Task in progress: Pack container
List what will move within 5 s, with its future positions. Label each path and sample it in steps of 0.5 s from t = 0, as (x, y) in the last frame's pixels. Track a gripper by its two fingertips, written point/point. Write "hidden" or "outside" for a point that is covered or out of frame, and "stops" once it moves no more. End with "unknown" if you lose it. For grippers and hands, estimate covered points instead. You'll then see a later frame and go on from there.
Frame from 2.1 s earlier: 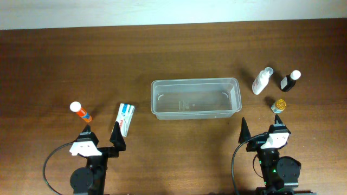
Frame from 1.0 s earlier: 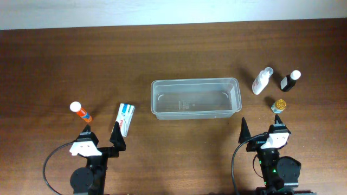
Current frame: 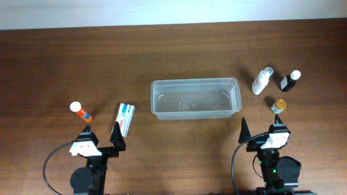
robot's left gripper: (90, 126)/(116, 123) (90, 126)/(116, 123) (90, 126)/(116, 123) (90, 126)/(117, 123) (86, 111)/(114, 107) (83, 90)/(112, 84) (83, 86)/(112, 82) stops
robot's right gripper: (244, 119)/(272, 117) (244, 119)/(272, 117) (244, 119)/(272, 117) (243, 119)/(271, 117) (249, 109)/(278, 109) (266, 80)/(296, 86) (255, 79)/(280, 84) (253, 74)/(277, 76) (254, 75)/(275, 76) (255, 76)/(270, 77) (259, 76)/(267, 77)

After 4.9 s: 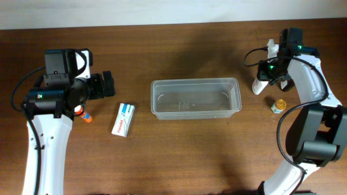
white spray bottle: (262, 81) (262, 81) (254, 69) (238, 75) (231, 86) (228, 90) stops
robot's right gripper: (258, 76)/(268, 77) (260, 78)/(264, 78) (250, 74)/(253, 74) (235, 71)/(239, 71) (226, 85)/(229, 85) (222, 87)/(234, 86) (220, 87)/(236, 86) (255, 40)/(286, 43) (283, 66)/(310, 71) (280, 71)/(303, 75) (286, 71)/(304, 74)

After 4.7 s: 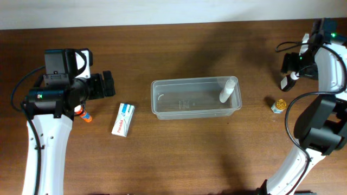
dark bottle with white cap: (290, 81) (290, 81) (290, 81) (289, 81) (289, 82) (270, 76) (250, 79) (235, 92) (225, 100) (223, 101) (222, 101)
robot's right gripper: (284, 71)/(306, 76) (288, 71)/(302, 74) (289, 72)/(298, 74) (291, 73)/(295, 74) (290, 75)/(293, 76) (285, 56)/(289, 56) (240, 69)/(244, 68) (229, 88)/(232, 88) (225, 94)/(228, 94) (220, 94)/(232, 93) (222, 90)/(236, 89)

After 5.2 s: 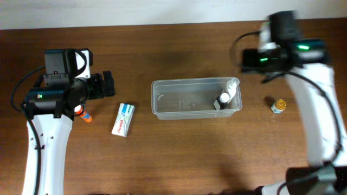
small jar with gold lid: (279, 106) (279, 106) (279, 106) (279, 106) (278, 106) (277, 106) (277, 105) (276, 105) hidden hidden (209, 90)
robot's right gripper: (242, 66)/(266, 68) (271, 94)/(296, 105) (262, 102)/(286, 112) (267, 103)/(282, 110) (267, 101)/(283, 107) (269, 102)/(283, 107) (272, 103)/(280, 106) (273, 103)/(279, 106) (278, 93)/(284, 95) (236, 69)/(243, 69) (205, 83)/(212, 81)

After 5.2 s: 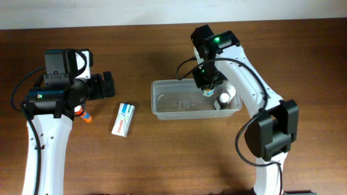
small jar with gold lid: (209, 90) (215, 91) (198, 103) (190, 108) stops
white Panadol box: (123, 120) (123, 120) (123, 120) (123, 120) (123, 120) (123, 120) (123, 120) (123, 120) (123, 109) (123, 99) (146, 80)
robot's left gripper: (83, 87)/(112, 82) (83, 87)/(112, 82) (83, 87)/(112, 82) (83, 87)/(112, 82) (89, 84)/(119, 82) (100, 96)/(127, 95) (106, 113)/(131, 112) (114, 121)/(134, 121) (117, 126)/(130, 126) (119, 104)/(129, 104) (141, 82)/(150, 85)
robot's right gripper: (204, 88)/(210, 86) (210, 89)/(218, 87) (208, 90)/(219, 87) (206, 81)/(221, 77) (267, 62)/(297, 71) (277, 77)/(305, 89) (276, 79)/(303, 90) stops

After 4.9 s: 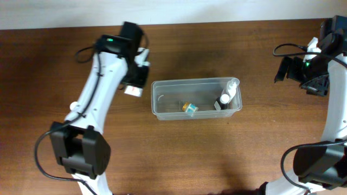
white Panadol box: (138, 79) (179, 84) (189, 98) stops
orange tube with white cap: (81, 112) (81, 112) (81, 112) (81, 112) (81, 112) (81, 112) (82, 112) (83, 112) (84, 112) (87, 113) (88, 114)
robot's left gripper: (131, 83)/(140, 85) (172, 81)/(178, 88) (183, 94)/(187, 102) (180, 89)/(191, 110) (105, 62)/(135, 70) (63, 93)/(91, 86) (73, 109)/(99, 101) (80, 111)/(94, 106) (82, 111)/(93, 107) (83, 111)/(90, 109) (83, 108)/(89, 106)

